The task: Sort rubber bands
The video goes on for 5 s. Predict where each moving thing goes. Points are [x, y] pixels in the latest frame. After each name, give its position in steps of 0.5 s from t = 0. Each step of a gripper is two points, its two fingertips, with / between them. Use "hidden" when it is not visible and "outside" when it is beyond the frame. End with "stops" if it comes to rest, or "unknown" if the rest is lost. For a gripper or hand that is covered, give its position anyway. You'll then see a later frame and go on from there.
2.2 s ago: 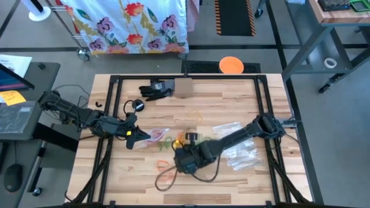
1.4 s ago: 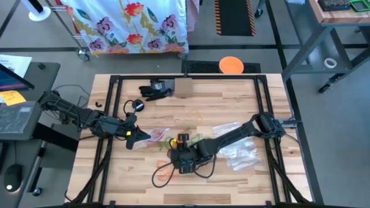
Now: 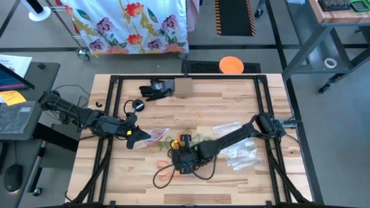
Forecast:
red rubber band: [182, 137] [182, 137] [182, 137] [182, 137] [181, 135] [178, 131] [176, 127] hidden hidden hidden hidden
robot's right gripper: [176, 152]/[176, 152] [177, 156]/[177, 154] [178, 158]/[178, 151] [178, 155]/[178, 152] [175, 154]/[175, 154] [174, 136]/[174, 136] [176, 126]/[176, 126] [185, 120]/[185, 120] [192, 129]/[192, 129] [195, 123]/[195, 123] [193, 164]/[193, 164]

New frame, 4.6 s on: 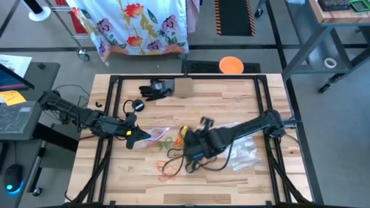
clear zip bag with red bands: [151, 138] [151, 138] [151, 138] [151, 138] [153, 142] [154, 143] [155, 144] stops
robot's left gripper: [151, 136]/[151, 136] [151, 136]/[151, 136] [150, 137]/[150, 137] [151, 137]/[151, 137] [151, 141]/[151, 141] [154, 145]/[154, 145] stops
robot's right gripper: [196, 134]/[196, 134] [184, 164]/[184, 164] [188, 140]/[188, 140] [177, 143]/[177, 143] [161, 134]/[161, 134] [158, 130]/[158, 130] [158, 137]/[158, 137] [163, 139]/[163, 139] [159, 147]/[159, 147] [166, 135]/[166, 135] [162, 141]/[162, 141]

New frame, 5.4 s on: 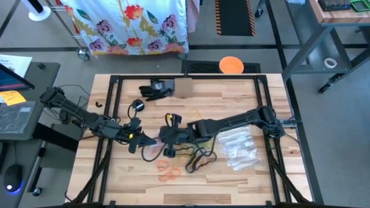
clear zip bag with red bands: [155, 147] [155, 148] [157, 146] [160, 145] [160, 145] [162, 144] [163, 142] [165, 141] [171, 141] [175, 141] [179, 138]
red rubber band: [158, 145] [156, 148] [158, 147] [160, 147] [160, 148] [161, 148] [164, 145] [167, 143] [176, 142] [178, 144] [179, 142]
robot's left gripper: [156, 143]/[156, 143] [156, 143]/[156, 143] [156, 143]/[156, 143] [155, 145]/[155, 145] [155, 146]/[155, 146] [156, 142]/[156, 142] [156, 142]/[156, 142] [157, 138]/[157, 139] [156, 129]/[156, 133] [171, 128]/[171, 134] [178, 135]/[177, 142]
robot's right gripper: [160, 136]/[160, 136] [161, 143]/[161, 139] [164, 142]/[164, 136] [183, 134]/[184, 128] [186, 141]/[186, 136] [175, 138]/[176, 133] [173, 137]/[173, 134] [173, 136]/[173, 136] [186, 135]/[186, 135] [181, 140]/[181, 140] [179, 138]/[179, 138]

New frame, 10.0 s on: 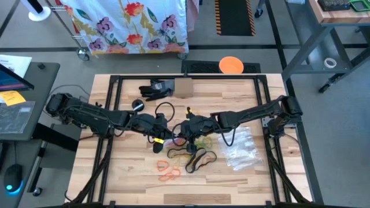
clear zip bag with red bands: [176, 140] [176, 140] [176, 139] [175, 138] [174, 136] [173, 134] [173, 133] stops
red rubber band: [178, 142] [178, 142] [178, 141] [176, 139] [175, 137] [174, 135] stops
robot's left gripper: [175, 137]/[175, 137] [176, 136]/[176, 136] [175, 135]/[175, 135] [172, 135]/[172, 135] [172, 131]/[172, 132] [172, 130]/[172, 130] [172, 127]/[172, 127] stops
robot's right gripper: [177, 137]/[177, 137] [178, 140]/[178, 137] [181, 133]/[181, 129] [191, 129]/[192, 126] [184, 127]/[184, 123] [176, 126]/[176, 122] stops

